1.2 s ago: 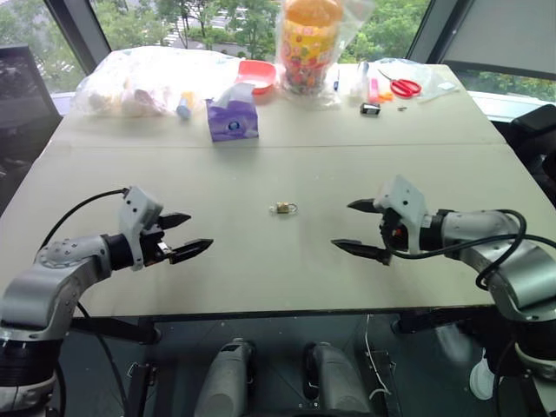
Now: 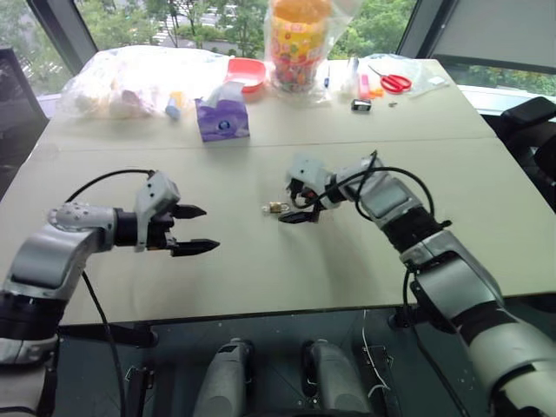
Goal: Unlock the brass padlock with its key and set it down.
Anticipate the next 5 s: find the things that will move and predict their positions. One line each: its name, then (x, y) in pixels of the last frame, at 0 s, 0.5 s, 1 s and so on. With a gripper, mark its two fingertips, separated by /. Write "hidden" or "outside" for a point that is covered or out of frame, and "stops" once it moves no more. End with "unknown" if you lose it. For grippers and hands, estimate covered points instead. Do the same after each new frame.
brass padlock: (278, 208) (280, 198) (282, 187) (276, 163) (279, 160) (282, 161) (288, 165) (284, 165) (280, 165) (277, 164) (275, 160)
small silver key: (266, 208) (267, 199) (269, 187) (262, 162) (264, 158) (267, 160) (273, 165) hidden hidden hidden hidden
left gripper: (207, 213)/(220, 244) (217, 207)/(233, 232) (228, 190)/(245, 209) (250, 161)/(261, 171) (260, 158)/(265, 162) (267, 159)/(269, 162) (273, 163)/(275, 166) (272, 162)/(275, 165) (271, 160)/(275, 164) (270, 158)/(274, 162) (267, 154)/(271, 158)
right gripper: (286, 189)/(278, 219) (281, 188)/(273, 209) (281, 182)/(275, 190) (274, 156)/(272, 169) (276, 153)/(274, 166) (280, 155)/(277, 167) (285, 159)/(282, 171) (281, 158)/(278, 171) (277, 158)/(274, 172) (286, 147)/(277, 166) (313, 122)/(286, 152)

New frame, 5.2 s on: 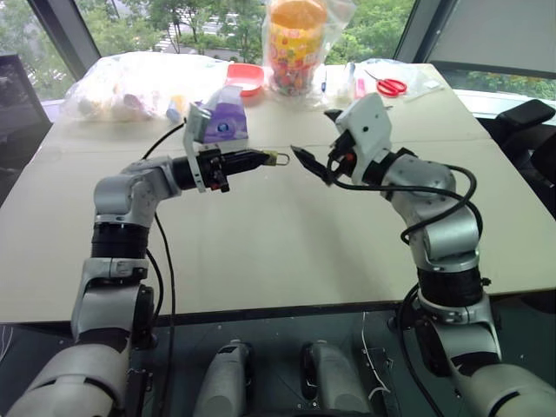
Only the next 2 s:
brass padlock: (275, 158) (277, 162) (279, 167) (286, 170) (295, 175)
left gripper: (266, 153)/(270, 156) (269, 156)/(274, 160) (273, 158)/(277, 163) (279, 161)/(284, 165) (288, 168)/(292, 170)
right gripper: (323, 112)/(290, 146) (314, 122)/(284, 156) (313, 137)/(287, 170) (330, 148)/(303, 177) (348, 158)/(321, 186)

